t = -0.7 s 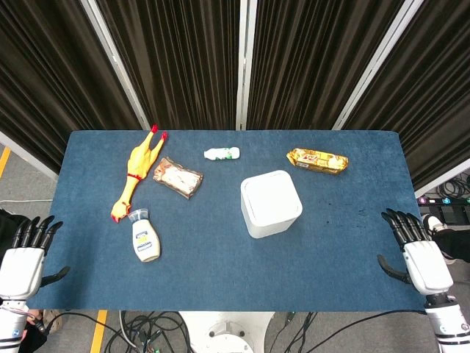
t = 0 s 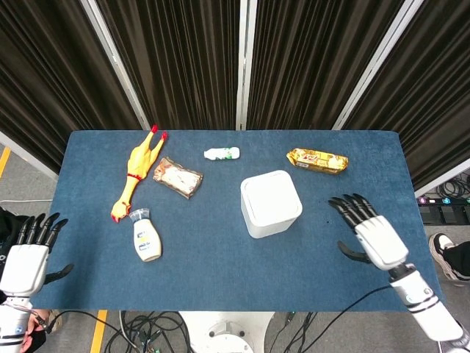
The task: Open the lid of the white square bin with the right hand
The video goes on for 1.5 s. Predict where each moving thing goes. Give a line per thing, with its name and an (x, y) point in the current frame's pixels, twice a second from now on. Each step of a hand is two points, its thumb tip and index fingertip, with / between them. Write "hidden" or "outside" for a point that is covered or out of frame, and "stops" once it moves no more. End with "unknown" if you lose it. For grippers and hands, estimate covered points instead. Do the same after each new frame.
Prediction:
left robot hand: (73, 265)/(67, 220) (70, 267)/(64, 222) (67, 269)/(60, 224) (66, 269)/(58, 224)
right robot hand: (339, 242)/(329, 201) (303, 236)/(288, 207) (295, 228)/(281, 200) (336, 230)/(330, 193)

